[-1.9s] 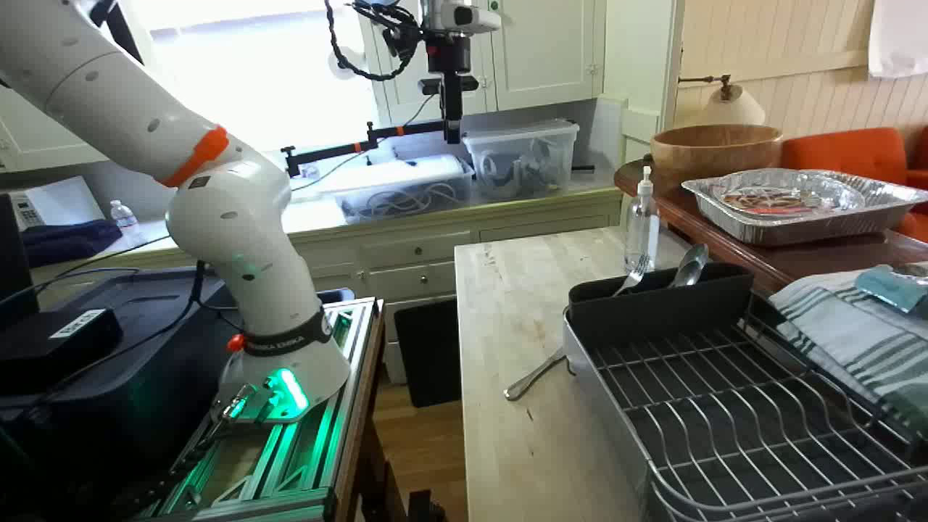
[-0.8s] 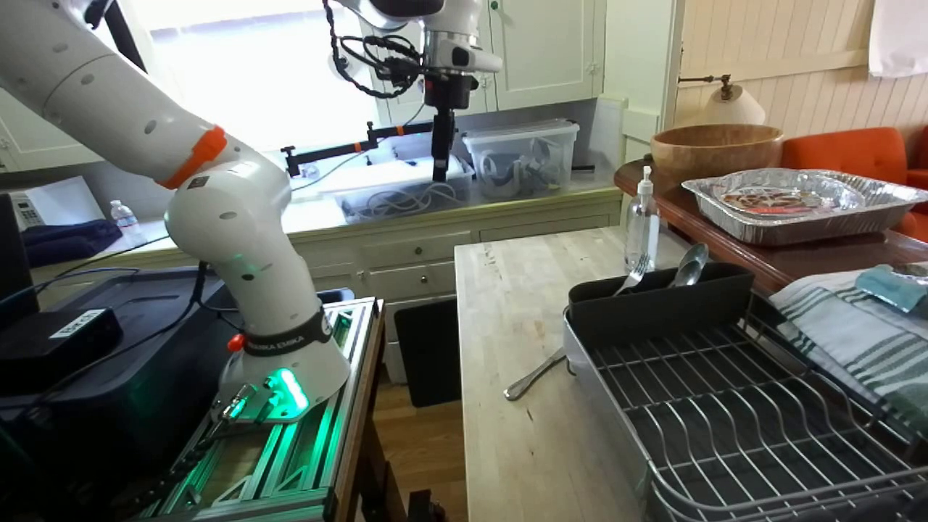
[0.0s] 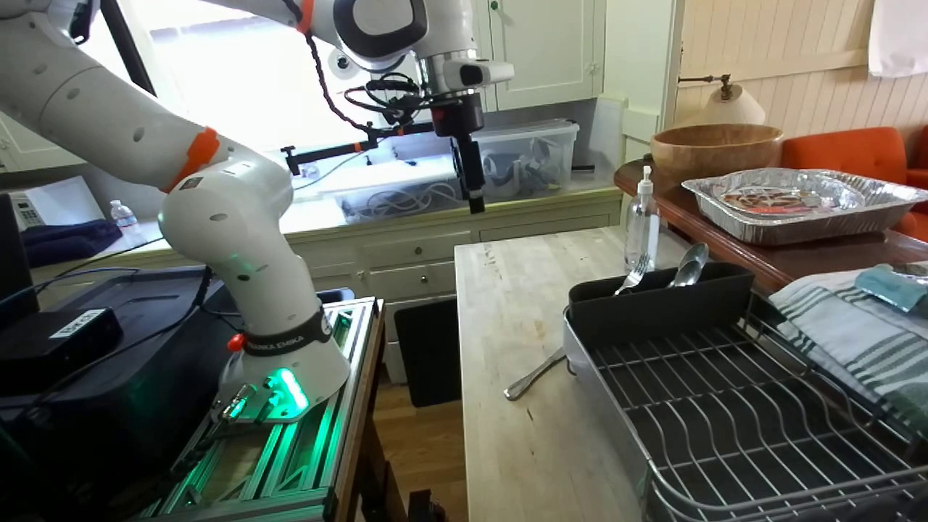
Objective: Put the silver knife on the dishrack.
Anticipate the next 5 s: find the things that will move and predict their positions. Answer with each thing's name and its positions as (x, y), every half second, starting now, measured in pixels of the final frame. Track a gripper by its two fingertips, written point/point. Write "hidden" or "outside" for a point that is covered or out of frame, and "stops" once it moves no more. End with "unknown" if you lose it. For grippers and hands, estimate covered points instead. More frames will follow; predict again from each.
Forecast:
gripper: (479, 214)/(470, 202) (486, 215)/(475, 202) (485, 231)/(477, 214) (494, 268)/(487, 245) (511, 291)/(498, 266) (523, 318)/(503, 291) (524, 341)/(503, 312) (529, 343)/(507, 315) (547, 344)/(522, 319) (548, 354)/(521, 329) (547, 361)/(519, 336)

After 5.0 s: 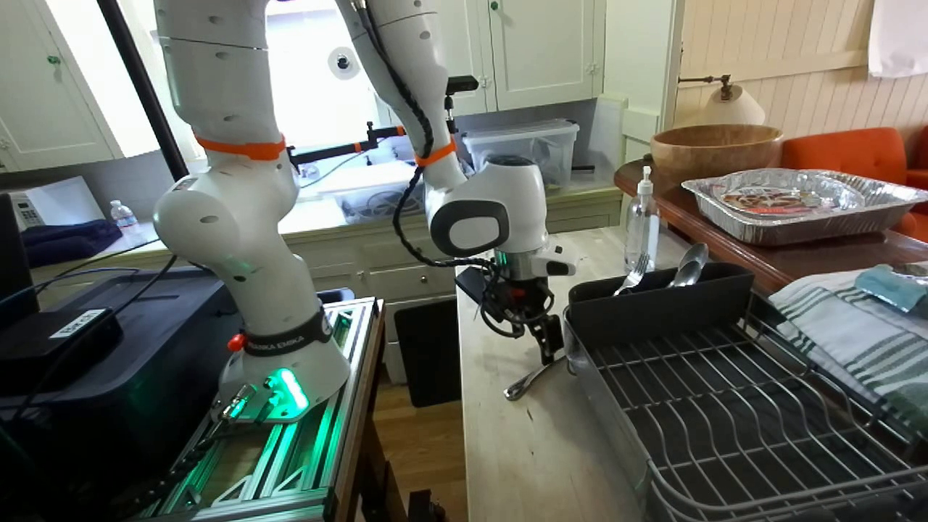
gripper: (547, 361)/(519, 336) (549, 366)/(521, 342) (548, 370)/(519, 345) (546, 363)/(516, 340) (548, 348)/(516, 328) (555, 344)/(520, 328) (564, 336)/(527, 322) (566, 338)/(539, 329) (565, 339)/(539, 331) (563, 336)/(553, 333) (563, 336)/(552, 333)

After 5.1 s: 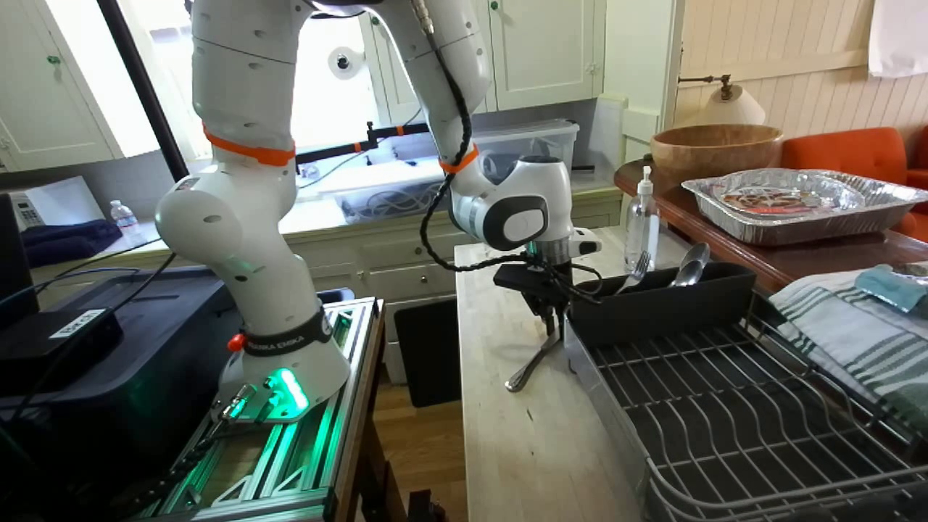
silver knife: (538, 357) (537, 351) (541, 335) (544, 312) (548, 294) (561, 274) (576, 254) (592, 240) (608, 227) (621, 213) (638, 199)
gripper: (562, 336)/(552, 333) (560, 332)/(550, 329) (563, 317)/(552, 314) (567, 295)/(557, 293) (571, 274)/(561, 272) (581, 250)/(571, 249) (596, 227)/(585, 226) (614, 208)/(603, 209) (628, 192)/(616, 193) (638, 177)/(626, 178) (650, 164)/(637, 166)

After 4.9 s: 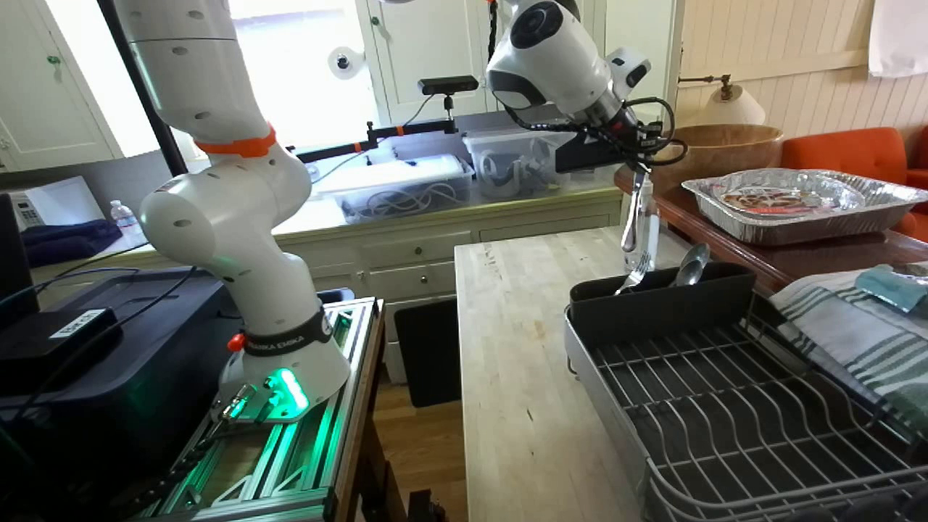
silver knife: (635, 200) (653, 191) (670, 181) (684, 176) (692, 175) (698, 181) (700, 184) (704, 183) (709, 184) (717, 187) (720, 193)
gripper: (648, 165)/(635, 167) (666, 156)/(652, 159) (680, 142)/(666, 146) (693, 138)/(677, 142) (698, 133)/(682, 138) (702, 138)/(686, 143) (706, 139)/(689, 144) (709, 140)/(692, 144) (713, 138)/(696, 143) stops

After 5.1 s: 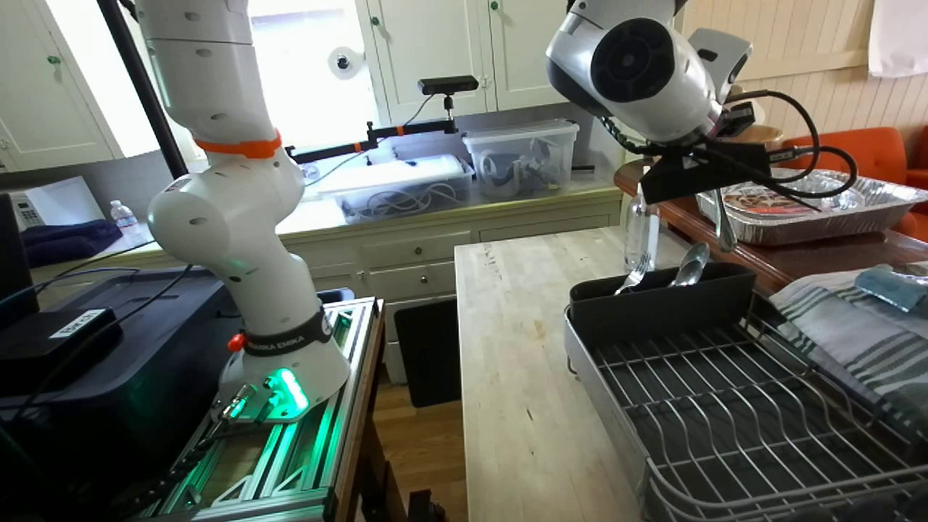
silver knife: (719, 196) (722, 202) (725, 209) (726, 217) (727, 227) (728, 235) (726, 243) (724, 251) (723, 256) (722, 261) (721, 266)
gripper: (716, 143)/(699, 148) (720, 147)/(703, 152) (724, 152)/(707, 156) (725, 160)/(708, 164) (726, 170)/(709, 173) (728, 177)/(711, 180) (728, 188)/(711, 191) (726, 198)/(709, 200) (727, 202)/(710, 203) (726, 210)/(709, 211) (723, 220)/(707, 220)

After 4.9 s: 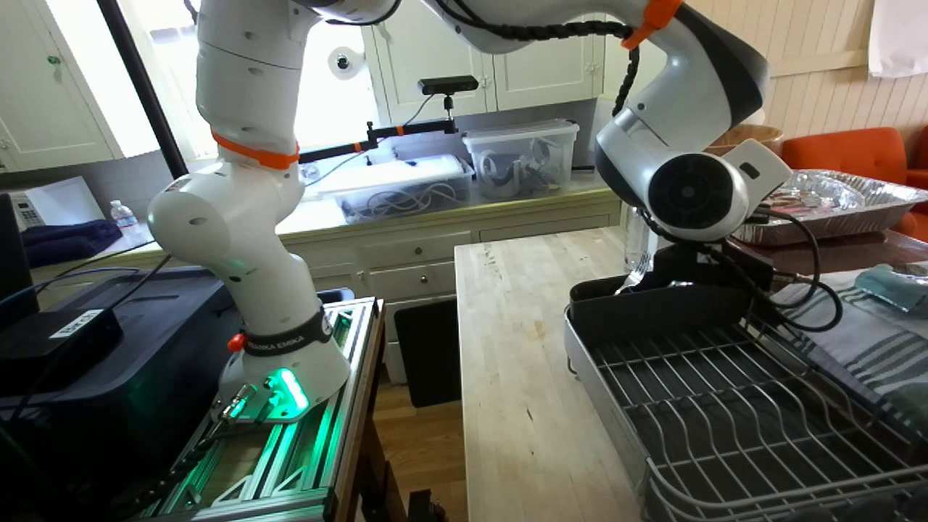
silver knife: (721, 265) (723, 267) (734, 265) (744, 264) stops
gripper: (724, 219)/(707, 218) (718, 229)/(702, 228) (724, 233)/(700, 230) (747, 237)/(689, 231) (761, 239)/(698, 232) (777, 227)/(715, 215) (756, 224)/(702, 206) (714, 235)/(668, 213) (689, 234)/(648, 211) (658, 236)/(624, 210) (636, 240)/(610, 210)

